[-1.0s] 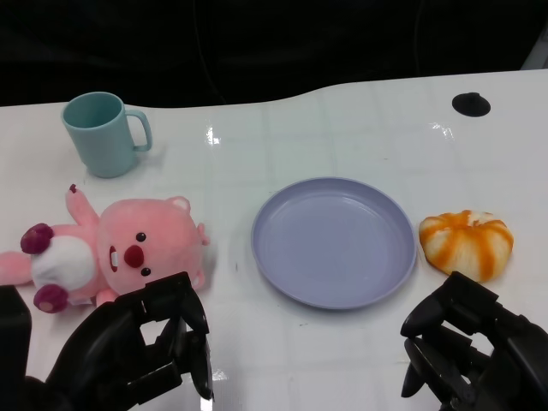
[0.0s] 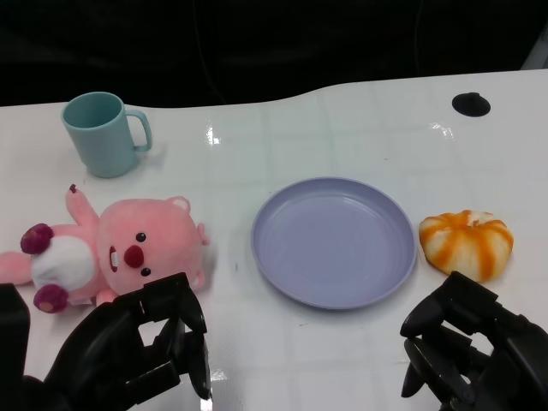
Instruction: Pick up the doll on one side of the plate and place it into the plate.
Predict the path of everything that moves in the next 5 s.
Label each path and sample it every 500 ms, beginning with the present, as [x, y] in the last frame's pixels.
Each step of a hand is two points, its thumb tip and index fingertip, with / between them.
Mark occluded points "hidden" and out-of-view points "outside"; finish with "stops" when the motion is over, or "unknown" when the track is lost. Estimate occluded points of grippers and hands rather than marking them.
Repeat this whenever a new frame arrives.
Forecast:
pink plush doll: [113, 254] [113, 254] [113, 254] [113, 254] [113, 254] [112, 253] [111, 249] [109, 246] [108, 243] [106, 241] [116, 231]
left robot hand: [176, 317]/[205, 332] [174, 304]/[212, 313] [174, 271]/[200, 243] [147, 274]/[166, 217] [120, 277]/[132, 191] [100, 277]/[108, 182] [90, 275]/[101, 198] [81, 273]/[94, 214] [78, 270]/[91, 220] [76, 268]/[88, 221] [84, 259]/[94, 212]
right robot hand: [423, 329]/[402, 334] [423, 329]/[402, 334] [422, 330]/[400, 335] [420, 331]/[398, 335] [418, 332]/[395, 336] [417, 332]/[394, 337] stops

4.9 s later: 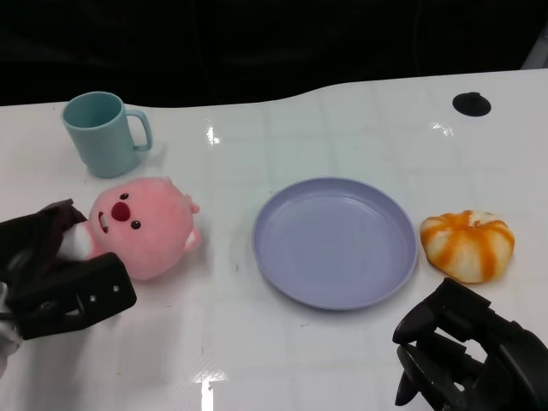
pink plush doll: [108, 237] [147, 205] [206, 184] [278, 188] [323, 204] [336, 206] [339, 206] [334, 208] stops
left robot hand: [79, 265]/[86, 219] [107, 235]/[122, 182] [162, 212]/[183, 157] [235, 206]/[258, 160] [279, 214]/[301, 176] [297, 213]/[315, 167] [301, 215]/[318, 155] [295, 223]/[313, 149] [258, 253]/[277, 172] [221, 279]/[251, 245] [171, 304]/[223, 307]
right robot hand: [416, 336]/[393, 341] [415, 336]/[392, 340] [410, 336]/[387, 341] [407, 339]/[383, 344] [405, 340]/[381, 346] [405, 340]/[380, 347] [405, 340]/[380, 347] [405, 339]/[381, 346] [404, 338]/[379, 345] [403, 338]/[378, 345] [406, 336]/[382, 343]

